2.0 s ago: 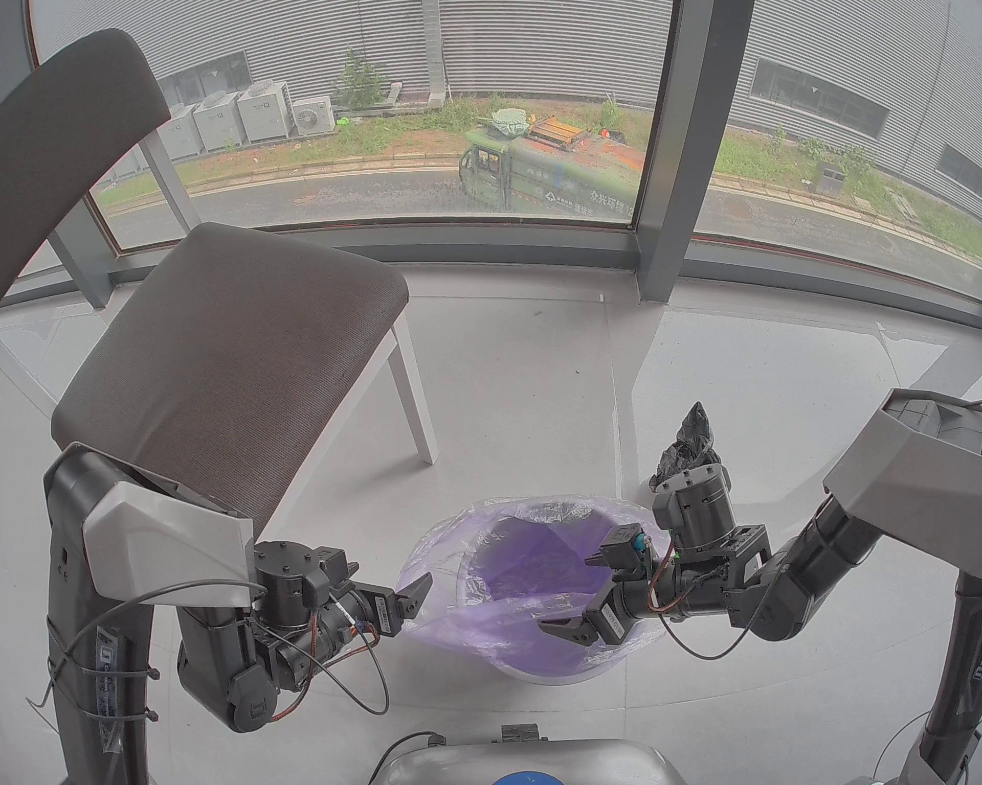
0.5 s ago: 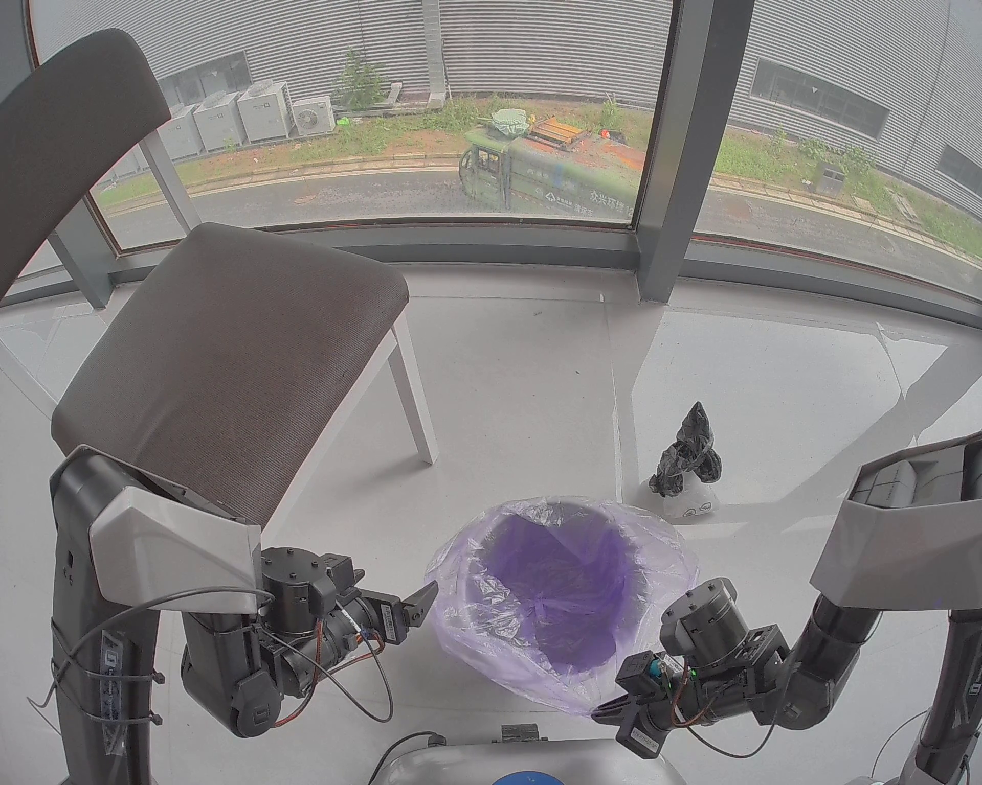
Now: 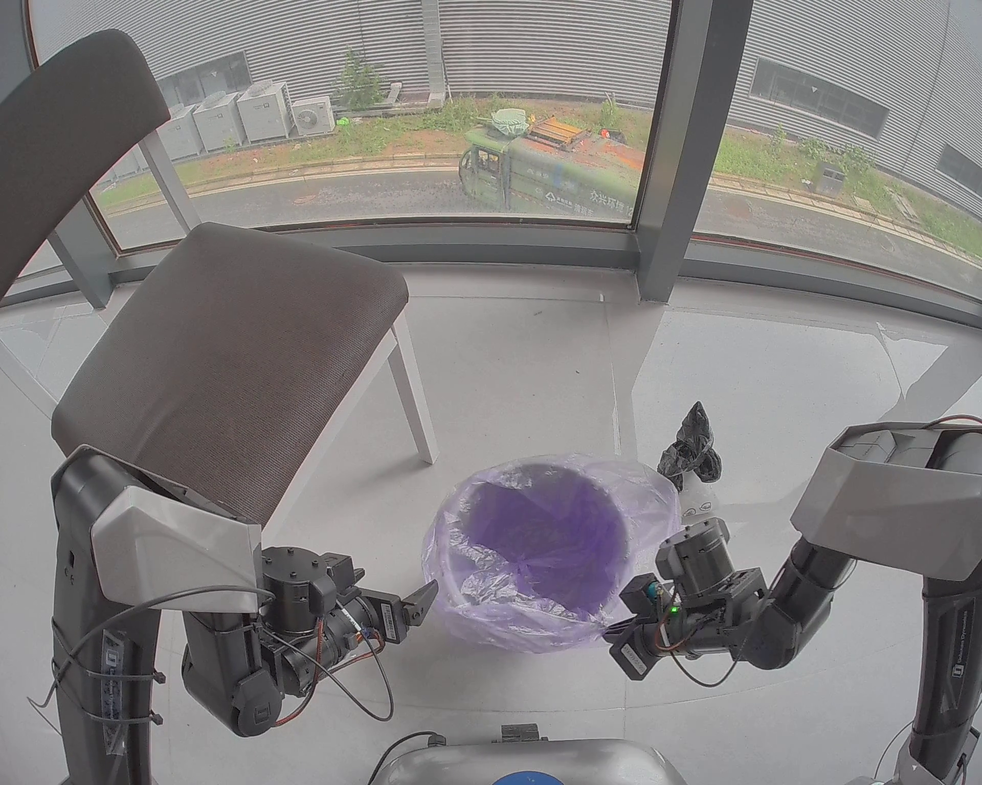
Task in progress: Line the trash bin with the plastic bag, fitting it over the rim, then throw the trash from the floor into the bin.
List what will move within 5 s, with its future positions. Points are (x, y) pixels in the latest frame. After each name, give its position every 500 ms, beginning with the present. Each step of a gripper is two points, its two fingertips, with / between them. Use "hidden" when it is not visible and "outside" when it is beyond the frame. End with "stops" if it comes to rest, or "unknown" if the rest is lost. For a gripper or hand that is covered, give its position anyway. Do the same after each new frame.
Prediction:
robot's left gripper: (365, 579)/(435, 593) (363, 576)/(433, 590) (365, 575)/(435, 588) (366, 574)/(436, 587) (364, 573)/(434, 585) (363, 568)/(433, 580) (353, 527)/(426, 533) (324, 517)/(401, 519) (328, 511)/(409, 515) (350, 548)/(431, 565) (378, 585)/(453, 606)
robot's right gripper: (604, 639)/(606, 636) (606, 595)/(608, 592) (630, 620)/(633, 617) (617, 642)/(619, 640) (594, 646)/(631, 610) (630, 656)/(682, 599) (668, 538)/(727, 488) (638, 516)/(696, 478) (622, 561)/(674, 524) (651, 517)/(706, 485) (718, 463)/(779, 452)

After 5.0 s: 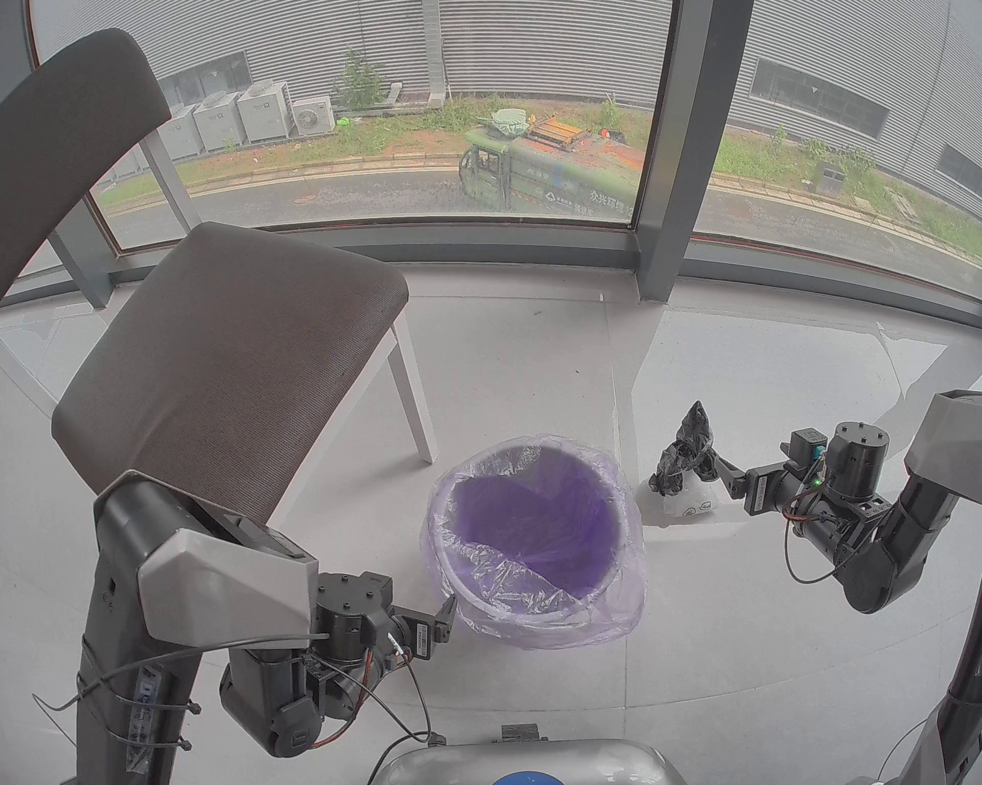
robot's left gripper: (378, 585)/(453, 606) (375, 579)/(446, 596) (368, 563)/(434, 578) (366, 551)/(433, 564) (341, 583)/(412, 601) (354, 553)/(434, 575) (354, 516)/(441, 548) (299, 425)/(398, 458) (202, 363)/(294, 383) (201, 380)/(292, 400) (222, 416)/(314, 444)
robot's right gripper: (718, 463)/(779, 452) (731, 460)/(791, 450) (744, 453)/(802, 445) (748, 451)/(806, 444) (737, 462)/(794, 454) (739, 455)/(801, 440) (735, 383)/(804, 366) (711, 339)/(774, 344) (669, 418)/(724, 428) (671, 445)/(723, 455) (666, 461)/(716, 472)

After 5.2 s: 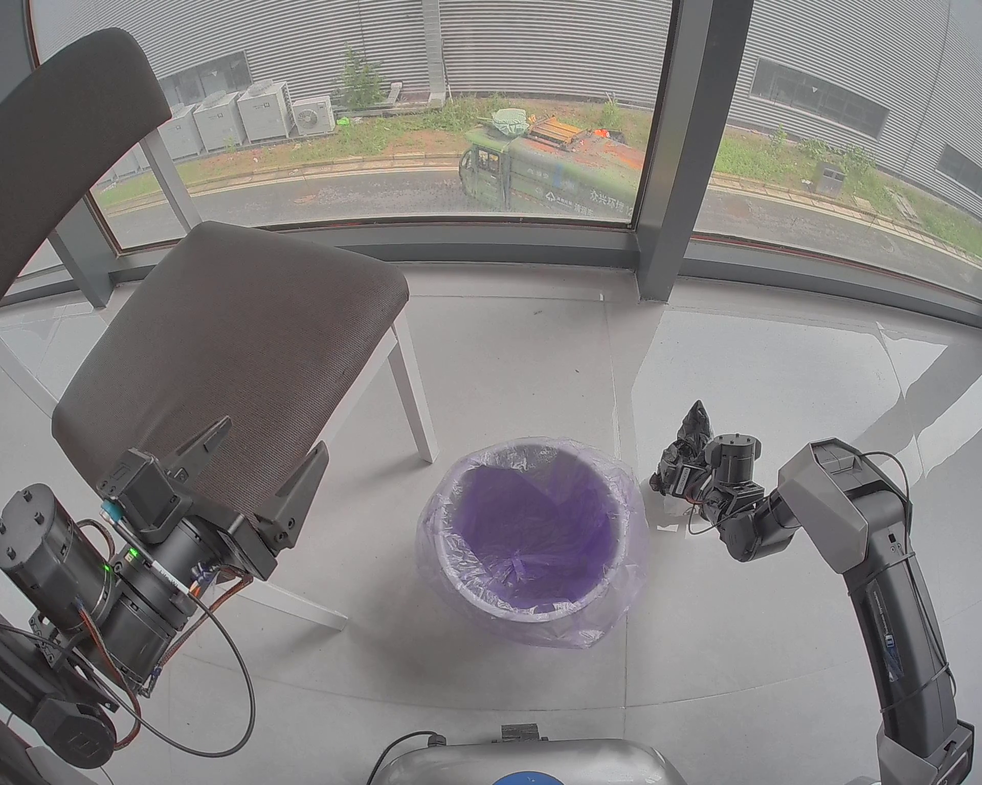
crumpled black and white trash: (686, 466) (691, 466) (692, 466) (696, 455) (702, 441) (697, 412) (654, 325) (594, 406) (534, 488) (540, 489) (544, 496)
robot's right gripper: (665, 466)/(714, 480) (668, 468)/(716, 485) (669, 469)/(716, 487) (670, 469)/(716, 487) (692, 472)/(695, 473) (696, 410)/(698, 412) (637, 339)/(641, 342) (516, 467)/(521, 468) (518, 514)/(522, 514) (533, 526)/(537, 527) (532, 495)/(536, 496)

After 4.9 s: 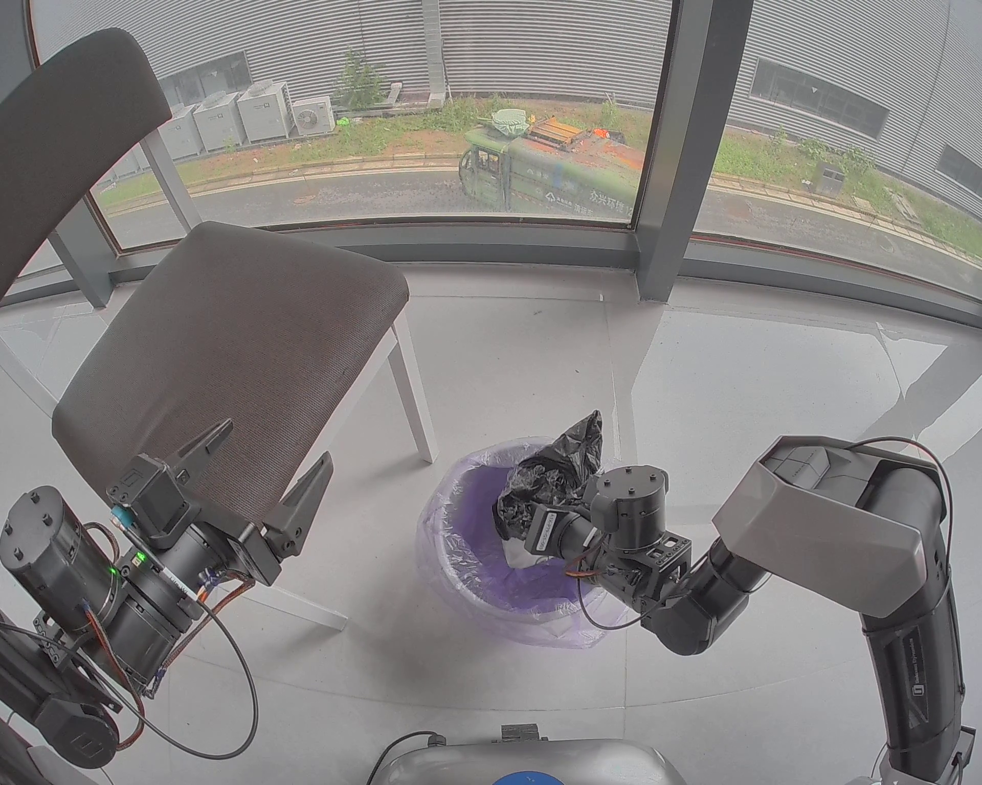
purple plastic bag: (532, 541) (532, 541) (533, 552) (533, 569) stops
round trash bin: (531, 535) (532, 536) (532, 548) (532, 564) stops
crumpled black and white trash: (545, 491) (542, 518) (538, 536) (525, 541) (522, 539) (540, 524) (542, 520) (539, 523) (532, 537) (531, 556) (532, 565)
robot's left gripper: (235, 432)/(330, 470) (234, 432)/(329, 470) (232, 429)/(327, 467) (233, 430)/(328, 468) (234, 431)/(329, 469) (232, 429)/(327, 467) (229, 423)/(324, 461) (242, 429)/(340, 474) (252, 434)/(352, 483) stops
robot's right gripper: (532, 509)/(536, 509) (534, 508)/(538, 509) (528, 583)/(533, 583) (516, 544)/(521, 544) (499, 573)/(504, 573) (550, 534)/(555, 534) (540, 532)/(544, 531) (532, 564)/(537, 562) (526, 568)/(531, 566) (526, 585)/(530, 583) (519, 595)/(538, 586)

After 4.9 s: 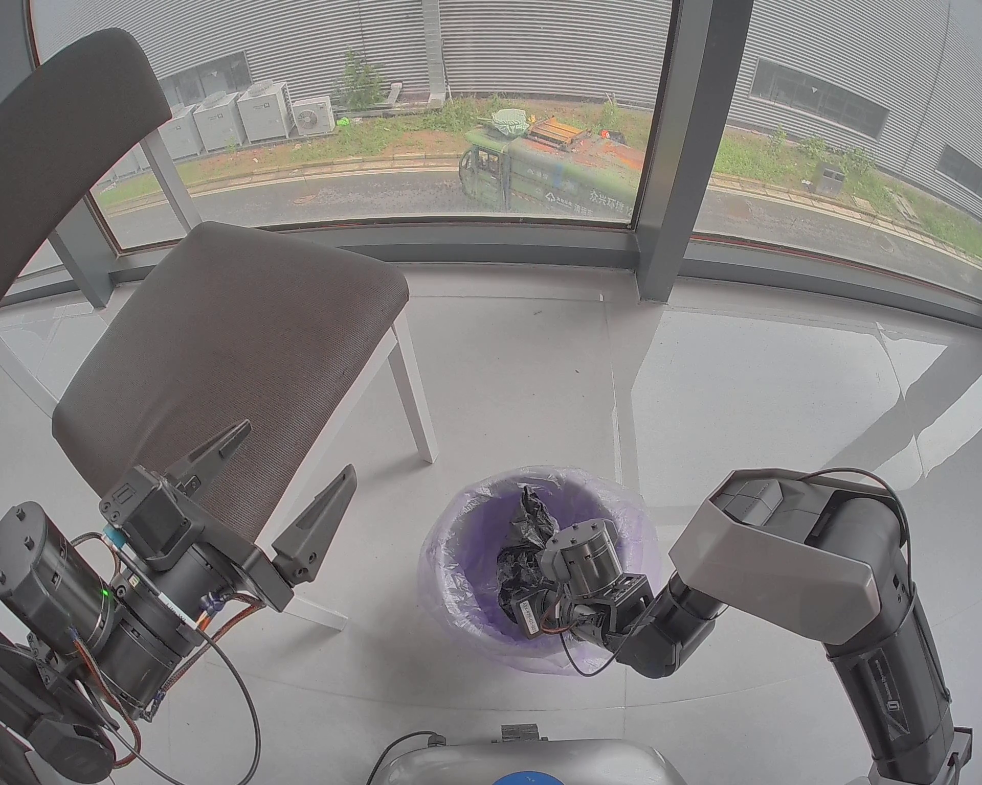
robot's right gripper: (526, 591)/(532, 588) (495, 600)/(559, 571) (500, 565)/(567, 537) (560, 479)/(631, 456) (592, 472)/(662, 463) (597, 483)/(663, 506) (584, 470)/(647, 499) (580, 465)/(642, 493) (580, 464)/(642, 490) (611, 476)/(614, 477) (609, 475)/(626, 481)

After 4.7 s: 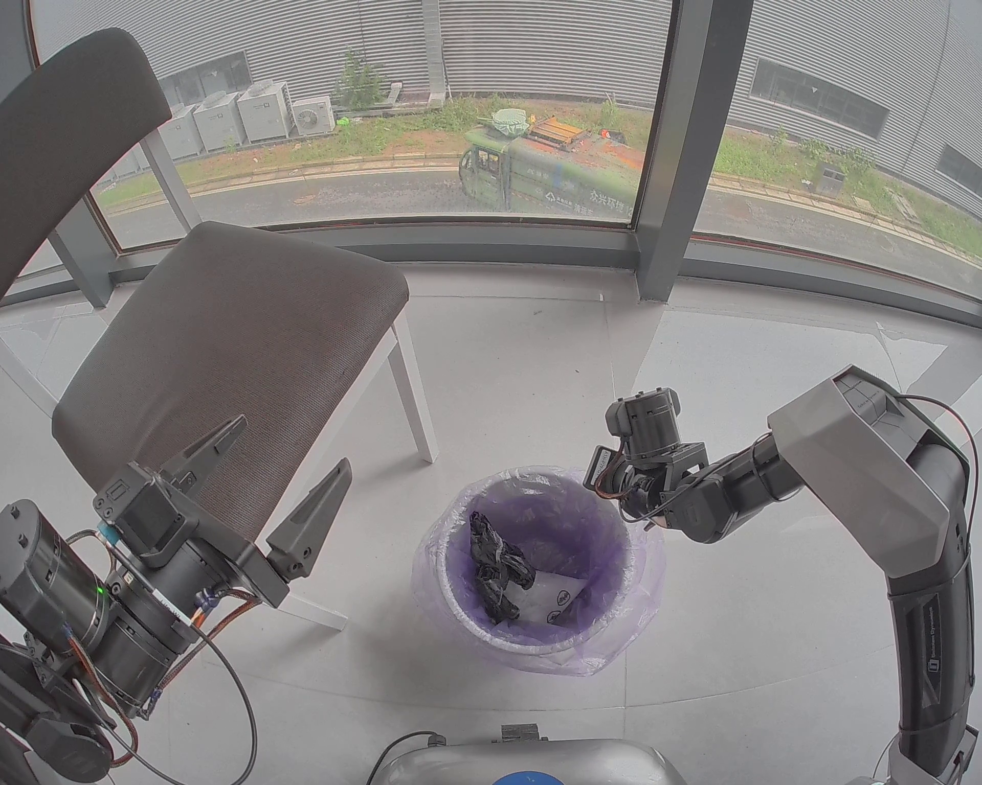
robot's left gripper: (249, 430)/(349, 479) (247, 428)/(347, 476) (239, 413)/(339, 456) (136, 336)/(226, 353) (23, 264)/(97, 250) outside outside outside outside (47, 657)/(117, 692) (49, 658)/(121, 694)
robot's right gripper: (612, 475)/(615, 476) (592, 459)/(653, 480) (623, 393)/(699, 398) (710, 364)/(787, 363) (834, 262)/(905, 273) outside outside outside outside (950, 634)/outside (916, 672)/(981, 609)

